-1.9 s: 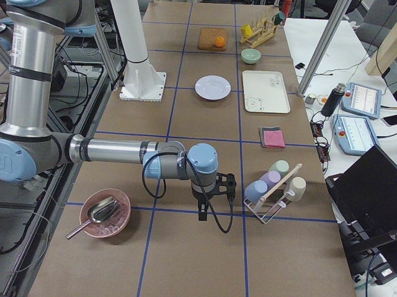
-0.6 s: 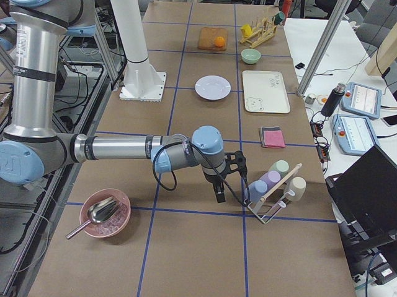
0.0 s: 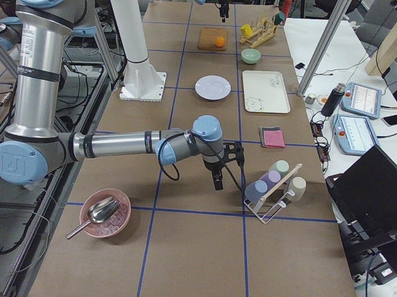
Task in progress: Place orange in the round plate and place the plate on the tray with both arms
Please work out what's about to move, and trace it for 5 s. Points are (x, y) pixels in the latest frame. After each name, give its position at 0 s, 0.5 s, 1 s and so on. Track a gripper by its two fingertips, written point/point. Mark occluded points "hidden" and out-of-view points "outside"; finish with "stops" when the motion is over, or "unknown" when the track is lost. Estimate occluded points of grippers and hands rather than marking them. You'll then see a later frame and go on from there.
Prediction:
orange: (220, 41) (220, 41) (220, 41) (221, 41) (221, 46) (217, 65) (213, 80) hidden hidden hidden (211, 88)
robot's left gripper: (227, 20)/(224, 24) (223, 33)/(220, 38) (221, 39)/(218, 45) (221, 40)/(218, 45) (223, 44)/(221, 48) (217, 62)/(216, 68) (213, 81)/(213, 87) (212, 81)/(211, 89) (224, 54)/(222, 62) (235, 22)/(230, 29) outside/(228, 5)
robot's right gripper: (217, 168)/(220, 187) (217, 168)/(219, 187) (216, 169)/(219, 188) (216, 169)/(219, 189) (220, 165)/(221, 184) (223, 151)/(222, 170) (227, 140)/(225, 158) (227, 122)/(224, 140) (225, 106)/(220, 123) (220, 94)/(212, 109) (210, 88)/(201, 103)

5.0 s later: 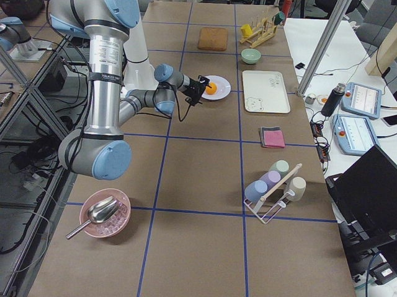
orange: (211, 88) (211, 88) (211, 88) (211, 88) (211, 88) (214, 87) (218, 85) (237, 72) (252, 79) (266, 85) (270, 88)
white round plate: (213, 87) (213, 87) (213, 87) (213, 87) (214, 87) (216, 86) (218, 84) (235, 71) (249, 77) (263, 83) (265, 86)
robot's left gripper: (233, 0)/(228, 6) outside/(227, 1) outside/(226, 1) outside/(225, 1) outside/(224, 1) outside/(223, 1) outside/(222, 2) outside/(222, 1) stops
robot's right gripper: (211, 89)/(202, 103) (202, 88)/(194, 100) (203, 88)/(196, 97) (205, 88)/(198, 97) (207, 88)/(202, 95) (208, 89)/(203, 96) (210, 88)/(209, 89) (225, 76)/(224, 77) (249, 79)/(248, 80) (258, 85)/(257, 86) (254, 82)/(250, 87)

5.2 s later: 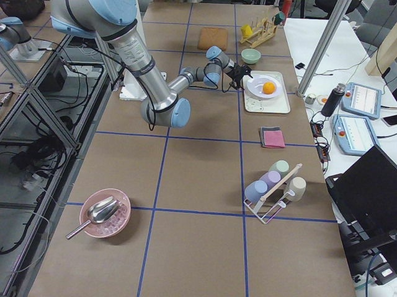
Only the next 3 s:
robot's right gripper: (251, 79)/(244, 89) (258, 86)/(251, 98) (261, 124)/(261, 139) (235, 182)/(238, 202) (211, 201)/(212, 224) (208, 204)/(208, 227) (208, 204)/(208, 227)

